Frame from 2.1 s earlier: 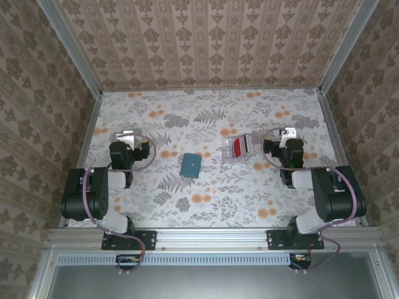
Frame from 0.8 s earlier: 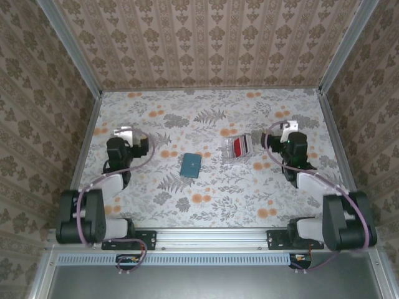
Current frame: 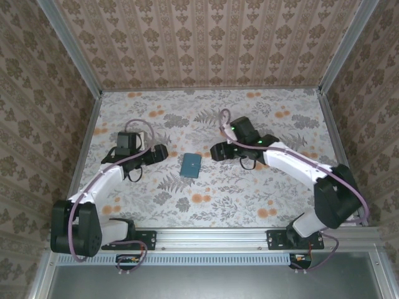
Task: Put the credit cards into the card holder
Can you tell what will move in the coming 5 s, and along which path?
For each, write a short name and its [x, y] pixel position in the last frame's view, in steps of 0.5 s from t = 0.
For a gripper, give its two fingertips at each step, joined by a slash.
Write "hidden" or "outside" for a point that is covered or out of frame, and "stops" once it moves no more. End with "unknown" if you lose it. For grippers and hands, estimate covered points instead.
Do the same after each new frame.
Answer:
robot's left gripper: [146, 158]/[164, 152] [153, 160]/[171, 153] [152, 159]/[169, 152] [151, 160]/[168, 152] [155, 160]/[171, 152] [162, 157]/[176, 150] [169, 157]/[182, 150] [172, 158]/[182, 152] [177, 157]/[179, 156] [174, 156]/[174, 156] [173, 157]/[173, 157]
robot's right gripper: [213, 153]/[226, 150] [192, 163]/[200, 158] [190, 167]/[199, 162] [192, 164]/[195, 162] [194, 161]/[195, 160] [190, 152]/[191, 152] [188, 151]/[189, 151] [188, 150]/[189, 150] [193, 152]/[194, 152] [207, 157]/[213, 155] [191, 159]/[198, 158]

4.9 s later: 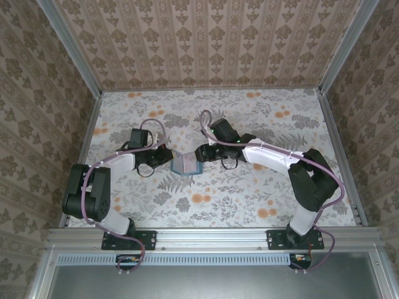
robot's left gripper: [173, 157]/[173, 157] [173, 157]/[173, 157] [173, 157]/[173, 157] [173, 157]/[173, 157] [173, 159]/[173, 159] [173, 160]/[173, 160] [172, 160]/[172, 160] [172, 160]/[172, 160] [171, 160]/[171, 160] [169, 162]/[169, 161] [161, 166]/[168, 161]
robot's right gripper: [197, 156]/[205, 154] [190, 165]/[198, 164] [192, 163]/[200, 163] [190, 164]/[198, 163] [184, 165]/[192, 164] [177, 163]/[184, 163] [181, 164]/[188, 163] [175, 166]/[184, 165] [184, 165]/[192, 163] [194, 162]/[203, 160] [196, 162]/[204, 161]

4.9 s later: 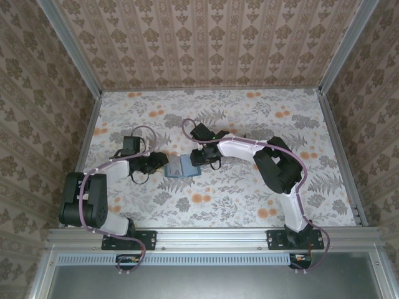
robot's left gripper: [163, 165]/[168, 161] [160, 161]/[167, 158] [169, 165]/[171, 164] [168, 167]/[170, 166] [169, 167]/[170, 166] [169, 167]/[171, 166] [156, 164]/[157, 163] [154, 165]/[155, 164] [153, 165]/[155, 164] [174, 153]/[176, 152] [207, 144]/[211, 143]
robot's right gripper: [195, 162]/[204, 160] [195, 163]/[203, 161] [187, 162]/[195, 161] [187, 165]/[195, 164] [184, 164]/[192, 163] [178, 164]/[186, 163] [169, 167]/[177, 167] [167, 166]/[176, 166] [167, 162]/[176, 161] [220, 140]/[232, 141] [246, 142]/[257, 146]

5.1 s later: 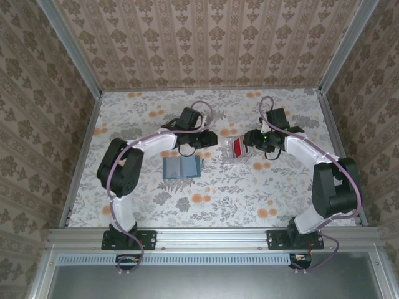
white credit card with black stripe: [245, 145] [243, 145] [242, 146] [243, 145] [244, 145] [244, 145] [245, 142] [248, 138] [244, 138] [228, 145] [212, 151]
robot's left gripper: [213, 143]/[217, 143] [222, 150]/[226, 149] [223, 151]/[227, 150] [224, 151]/[228, 150] [223, 152]/[227, 151] [223, 152]/[227, 151] [223, 152]/[227, 151] [223, 152]/[227, 151] [222, 152]/[226, 151] [217, 143]/[221, 142] [187, 151]/[192, 149]
robot's right gripper: [245, 142]/[255, 145] [238, 142]/[248, 145] [236, 141]/[245, 143] [237, 141]/[246, 143] [237, 141]/[247, 143] [240, 142]/[247, 143] [243, 142]/[247, 143] [247, 139]/[249, 140] [251, 134]/[251, 134] [256, 129]/[257, 129] [222, 144]/[222, 144]

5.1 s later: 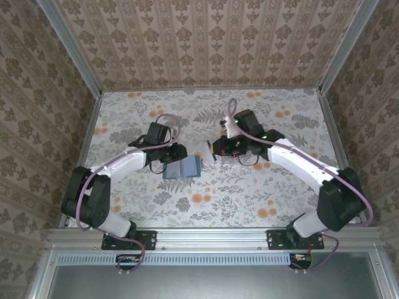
white credit card with black stripe: [209, 152] [192, 165] [184, 167] [184, 166] [185, 166] [185, 166] [182, 166] [180, 164] [179, 163] stops
robot's left gripper: [181, 156]/[185, 154] [160, 170]/[164, 168] [162, 171]/[166, 169] [164, 172]/[168, 170] [165, 172]/[168, 170] [165, 172]/[168, 170] stops
robot's right gripper: [212, 150]/[212, 150] [192, 165]/[192, 165] [187, 165]/[188, 165] [188, 166]/[188, 166] [190, 165]/[190, 165] [190, 165]/[190, 165] [188, 164]/[189, 164] [187, 162]/[187, 162] stops

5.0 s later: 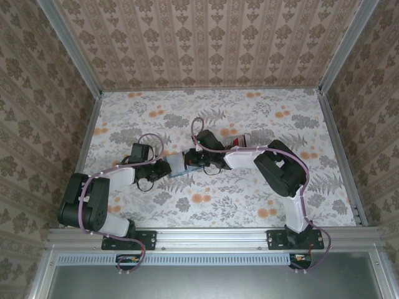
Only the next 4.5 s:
robot's left gripper: [168, 172]/[170, 170] [168, 172]/[170, 171] [167, 172]/[169, 171] [162, 169]/[165, 168] [167, 166]/[169, 164] [168, 166]/[171, 164] [169, 165]/[172, 163] [170, 164]/[172, 163] [169, 154]/[171, 153] [174, 142]/[176, 141]
robot's right gripper: [185, 161]/[185, 161] [183, 160]/[184, 161] [184, 164]/[190, 164] [190, 161]/[192, 160] [190, 157]/[193, 157] [190, 159]/[192, 159] [185, 161]/[188, 161] [185, 161]/[187, 161] [193, 165]/[196, 164] [197, 182]/[199, 181]

